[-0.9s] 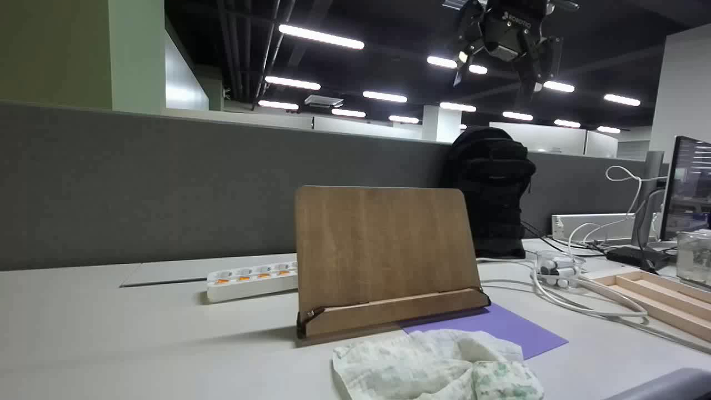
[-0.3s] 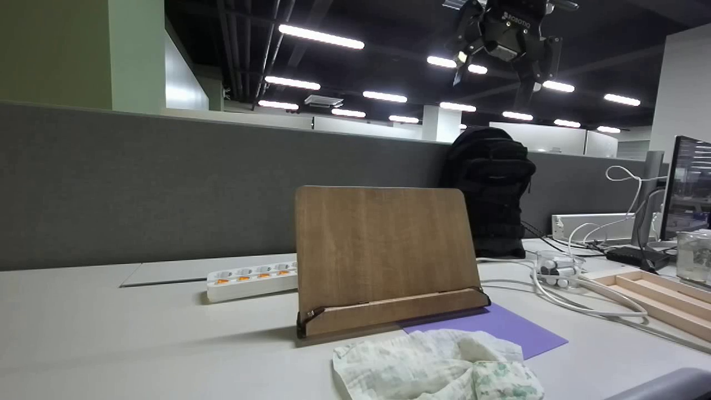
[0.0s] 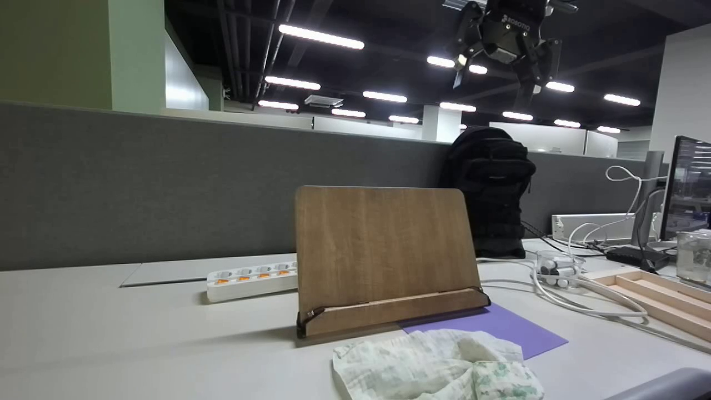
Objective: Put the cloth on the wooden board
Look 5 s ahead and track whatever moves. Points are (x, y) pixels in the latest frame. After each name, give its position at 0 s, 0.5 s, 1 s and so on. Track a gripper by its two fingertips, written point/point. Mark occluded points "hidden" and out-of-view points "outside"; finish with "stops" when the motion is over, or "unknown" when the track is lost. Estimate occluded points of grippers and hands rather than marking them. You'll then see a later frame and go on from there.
white cloth with green pattern: (438, 371) (438, 371) (438, 371) (438, 371) (438, 371) (438, 371) (436, 371) (432, 372) (425, 370) (402, 351) (369, 270)
gripper: (518, 111)/(463, 90) (518, 172)/(465, 161) (513, 235)/(459, 231) (514, 289)/(459, 290) (519, 289)/(467, 297) (525, 305)/(474, 319) (521, 347)/(465, 355) (493, 373)/(460, 374) (446, 350)/(445, 350) (402, 264)/(402, 264) (365, 184)/(365, 184)

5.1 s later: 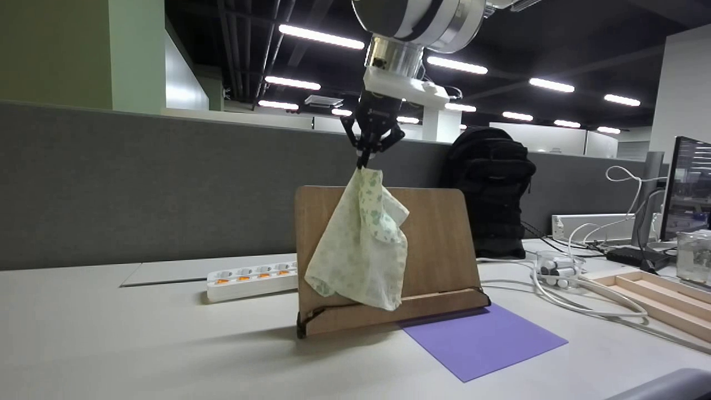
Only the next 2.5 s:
white cloth with green pattern: (360, 247) (360, 232) (371, 204) (393, 204) (401, 219) (400, 221)
gripper: (361, 167)/(360, 167) (359, 156)/(359, 156) (375, 145)/(374, 144) (395, 146)/(394, 146) (369, 183)/(369, 183) (354, 186)/(353, 186)

